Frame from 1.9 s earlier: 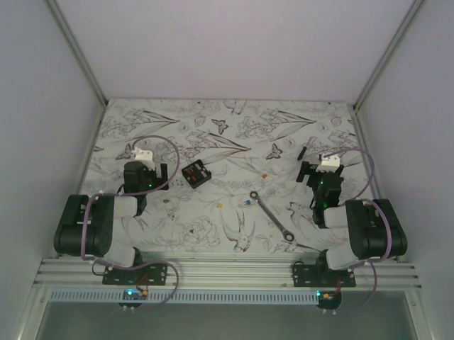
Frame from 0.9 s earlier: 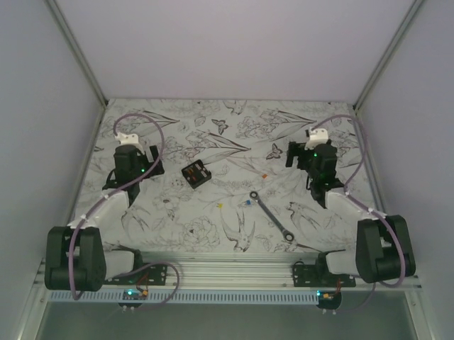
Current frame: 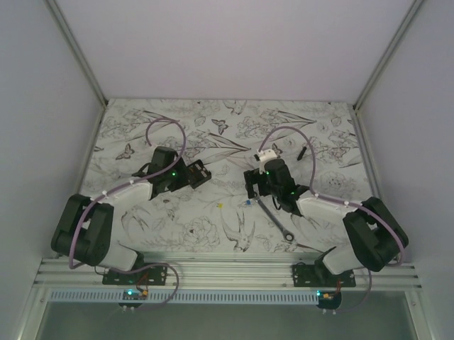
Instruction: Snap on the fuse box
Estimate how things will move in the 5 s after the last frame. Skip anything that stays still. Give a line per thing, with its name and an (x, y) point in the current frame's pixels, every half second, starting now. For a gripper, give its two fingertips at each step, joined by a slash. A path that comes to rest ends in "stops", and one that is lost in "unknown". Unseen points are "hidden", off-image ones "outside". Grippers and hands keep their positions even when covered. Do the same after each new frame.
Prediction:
black fuse box: (196, 174) (196, 174) (196, 174) (196, 190) (195, 208) (211, 206) (219, 206) (214, 210) stops
small yellow fuse: (219, 205) (219, 205) (219, 205) (219, 205) (219, 205) (230, 204) (237, 203) stops
left gripper: (184, 164)/(192, 180) (185, 167)/(192, 179) (186, 169)/(191, 178) (184, 185)/(189, 192) (182, 203)/(189, 208) (202, 199)/(208, 205) (213, 198)/(218, 205) (208, 197)/(213, 209) (202, 186)/(206, 209) (191, 176)/(198, 206) (193, 177)/(200, 207)
right gripper: (250, 198)/(264, 195) (248, 199)/(261, 196) (246, 200)/(260, 197) (246, 200)/(260, 197) (250, 205)/(263, 202) (252, 206)/(266, 204) (253, 208)/(267, 206) (248, 208)/(261, 205) (240, 204)/(251, 202) (238, 205)/(246, 203) (239, 204)/(245, 203)

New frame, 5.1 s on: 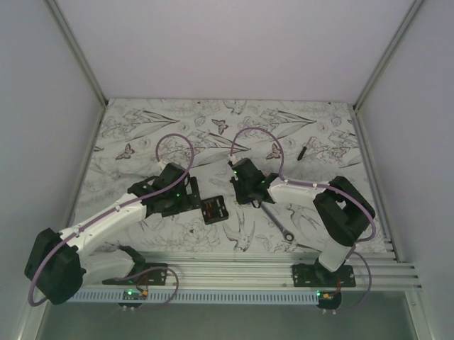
left gripper: (194, 177)/(200, 207) (195, 177)/(201, 208) (192, 177)/(201, 207) (181, 176)/(195, 205) (182, 176)/(196, 205) (182, 177)/(197, 206) (182, 177)/(198, 206) (182, 177)/(198, 206) (183, 176)/(199, 205) (187, 172)/(206, 198) (208, 178)/(218, 190)
right gripper: (239, 204)/(245, 203) (239, 204)/(245, 203) (239, 203)/(247, 201) (233, 199)/(245, 196) (233, 203)/(245, 201) (233, 207)/(245, 205) (234, 209)/(245, 208) (234, 208)/(243, 207) (235, 204)/(239, 203) (232, 200)/(236, 201) (225, 196)/(228, 198)

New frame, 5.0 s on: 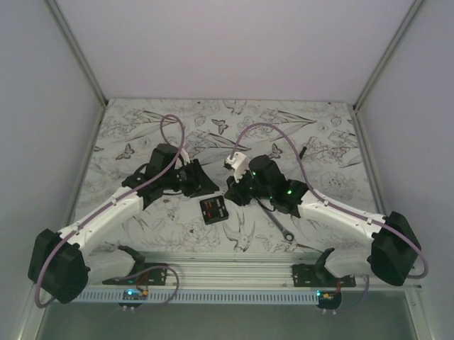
small yellow fuse: hidden (225, 195) (225, 194) (224, 192) (221, 187) (215, 176) (216, 170) (216, 167) (216, 166) (217, 174) (219, 182)
left gripper: (209, 178)/(219, 189) (219, 185)/(224, 190) (221, 188)/(225, 192) (222, 190)/(224, 193) (219, 185)/(220, 188) (213, 175)/(213, 178) (214, 169)/(214, 171) (214, 166)/(215, 169) (214, 166)/(214, 169) (206, 182)/(208, 186) (198, 198)/(202, 204)
right gripper: (225, 195)/(227, 198) (224, 195)/(226, 198) (224, 195)/(226, 198) (224, 194)/(227, 198) (223, 190)/(234, 202) (222, 178)/(232, 172) (217, 172)/(222, 167) (216, 170)/(219, 167) (216, 169)/(218, 166) (218, 176)/(220, 173) (220, 184)/(222, 181)

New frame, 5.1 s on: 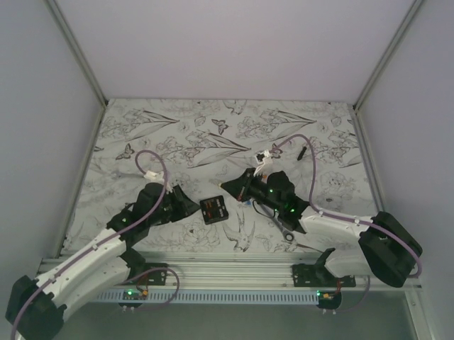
left gripper: (196, 203)/(200, 208) (198, 203)/(203, 211) (201, 203)/(206, 215) (189, 195)/(201, 211) (175, 187)/(196, 208) (172, 186)/(195, 207) stops
right gripper: (221, 186)/(222, 183) (221, 194)/(223, 191) (221, 201)/(223, 199) (216, 203)/(219, 201) (212, 204)/(214, 203) (210, 204)/(213, 203) (210, 204)/(213, 203) (209, 205)/(212, 204) (209, 207)/(211, 205) (211, 206)/(214, 205) (214, 205)/(217, 204)

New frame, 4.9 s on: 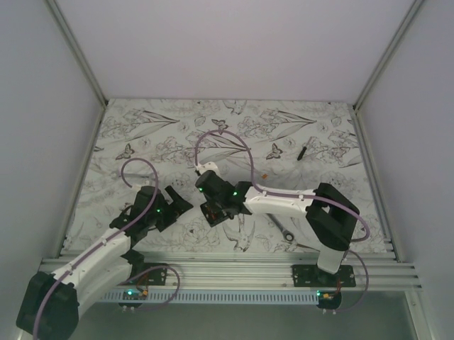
left gripper: (169, 186)/(193, 207) (174, 184)/(197, 207) (179, 183)/(201, 206) (186, 189)/(202, 207) (194, 198)/(202, 207) (197, 198)/(203, 206) (199, 198)/(203, 204) (200, 199)/(204, 203) (201, 200)/(204, 205) stops

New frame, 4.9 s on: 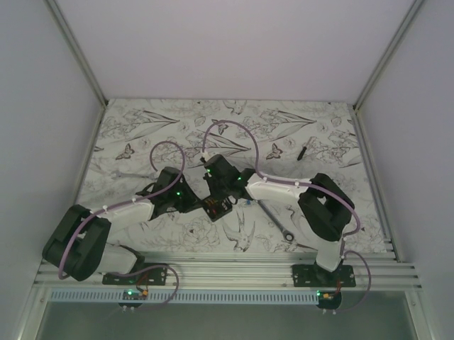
small yellow fuse: (215, 201) (214, 204) (212, 209) (211, 210) (212, 210) hidden hidden hidden (214, 208) stops
left gripper: (203, 201)/(206, 205) (203, 202)/(206, 205) (202, 202)/(205, 207) (193, 192)/(201, 205) (181, 175)/(199, 200) (173, 179)/(191, 206) stops
right gripper: (214, 200)/(217, 199) (214, 200)/(219, 199) (215, 200)/(224, 200) (215, 200)/(225, 207) (209, 202)/(220, 213) (206, 204)/(217, 215) (207, 204)/(217, 215) (210, 201)/(220, 213) (213, 198)/(224, 211) (217, 184)/(228, 208) (219, 181)/(227, 207)

